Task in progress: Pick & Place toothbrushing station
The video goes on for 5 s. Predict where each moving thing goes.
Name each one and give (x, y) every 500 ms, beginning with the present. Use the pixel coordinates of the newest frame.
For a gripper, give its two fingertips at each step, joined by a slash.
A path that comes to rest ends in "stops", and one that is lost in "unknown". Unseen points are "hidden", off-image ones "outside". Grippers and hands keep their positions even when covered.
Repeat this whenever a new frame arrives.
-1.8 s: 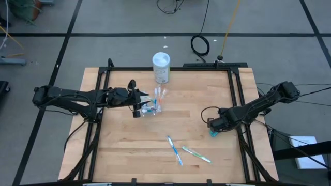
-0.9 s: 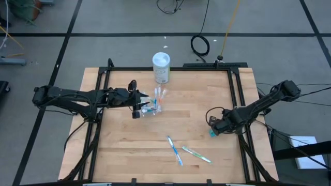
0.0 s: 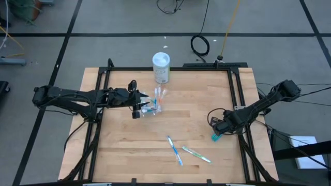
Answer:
teal toothpaste tube: (218, 135) (214, 138) (212, 139) stops
robot's right gripper: (219, 126)/(223, 127) (218, 130)/(222, 131) (211, 129)/(214, 128) (216, 141)/(216, 136) (216, 138)/(214, 133) (215, 138)/(214, 134) (215, 141)/(214, 137) (211, 139)/(213, 136) (211, 135)/(216, 134) stops

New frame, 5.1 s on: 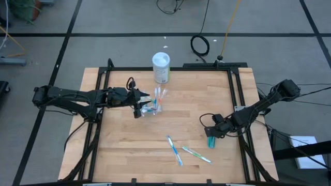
teal toothpaste tube: (211, 141) (199, 134) (179, 117) (154, 117) (144, 111) (146, 102) (147, 99) (146, 101) stops
robot's left gripper: (150, 95)/(151, 101) (150, 95)/(151, 101) (149, 97)/(150, 103) (138, 93)/(139, 100) (137, 96)/(138, 102) stops
robot's right gripper: (210, 135)/(213, 134) (200, 130)/(202, 130) (180, 110)/(180, 108) (149, 114)/(150, 111) (141, 103)/(143, 101) (144, 95)/(146, 93) (145, 95)/(147, 93) (145, 98)/(147, 96) (145, 100)/(148, 95) (149, 107)/(151, 101) (162, 119)/(164, 113)

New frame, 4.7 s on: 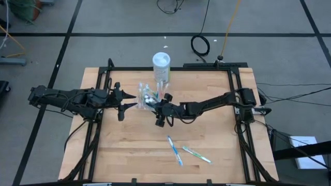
robot's right gripper: (152, 111)/(154, 105) (171, 130)/(173, 124) (178, 144)/(180, 138) (180, 158)/(178, 151) (188, 155)/(186, 148) (187, 150)/(187, 149) (181, 144)/(181, 144) (192, 145)/(192, 143) (192, 152)/(193, 147) (189, 155)/(189, 151) (188, 153)/(188, 152)

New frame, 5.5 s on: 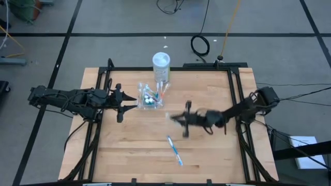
green and white toothbrush: (169, 120) (157, 100) (156, 92) (160, 93) stops
robot's left gripper: (137, 99)/(138, 106) (137, 99)/(138, 105) (137, 100)/(137, 106) (137, 100)/(137, 106) (137, 100)/(137, 106) (135, 102)/(135, 107) (139, 106)/(140, 111) (146, 101)/(146, 101) (151, 97)/(151, 97) (160, 97)/(160, 97) (159, 96)/(159, 96)
robot's right gripper: (170, 118)/(170, 118) (157, 90)/(157, 90) (155, 86)/(155, 86) (160, 95)/(160, 95) (162, 96)/(162, 95) (162, 104)/(166, 99) (162, 108)/(164, 106) (163, 108)/(163, 108) (163, 108)/(163, 108) (155, 109)/(155, 109) (161, 103)/(161, 103)

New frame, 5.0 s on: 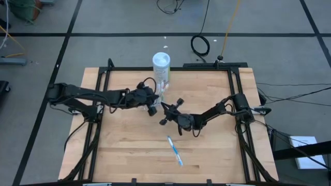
blue and white toothbrush: (175, 150) (175, 150) (175, 150) (175, 151) (176, 151) (169, 138) (153, 110) (147, 102) (142, 99) (140, 100) (139, 101)
robot's left gripper: (159, 96)/(159, 96) (153, 106)/(153, 106) (163, 134)/(162, 138) (178, 154)/(174, 160) (179, 159)/(177, 163) (176, 149)/(176, 149) (160, 115)/(160, 115) (142, 98)/(142, 98) (141, 98)/(141, 98) (139, 98)/(139, 99) (136, 96)/(139, 99)
robot's right gripper: (161, 103)/(161, 103) (161, 111)/(161, 111) (175, 111)/(175, 111) (181, 114)/(181, 114) (182, 120)/(182, 120) stops

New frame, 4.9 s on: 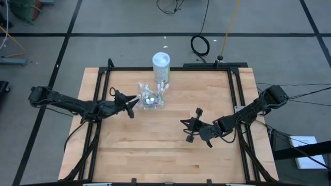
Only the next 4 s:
robot's left gripper: (137, 96)/(140, 99) (132, 94)/(135, 99) (133, 98)/(135, 102) (133, 104)/(133, 110) (125, 101)/(125, 106) (123, 101)/(124, 106) (126, 103)/(127, 108) stops
robot's right gripper: (181, 121)/(181, 121) (180, 120)/(180, 120) (175, 123)/(175, 123) (193, 115)/(193, 115) (210, 118)/(210, 117) (217, 121)/(217, 121) (214, 121)/(214, 121) stops

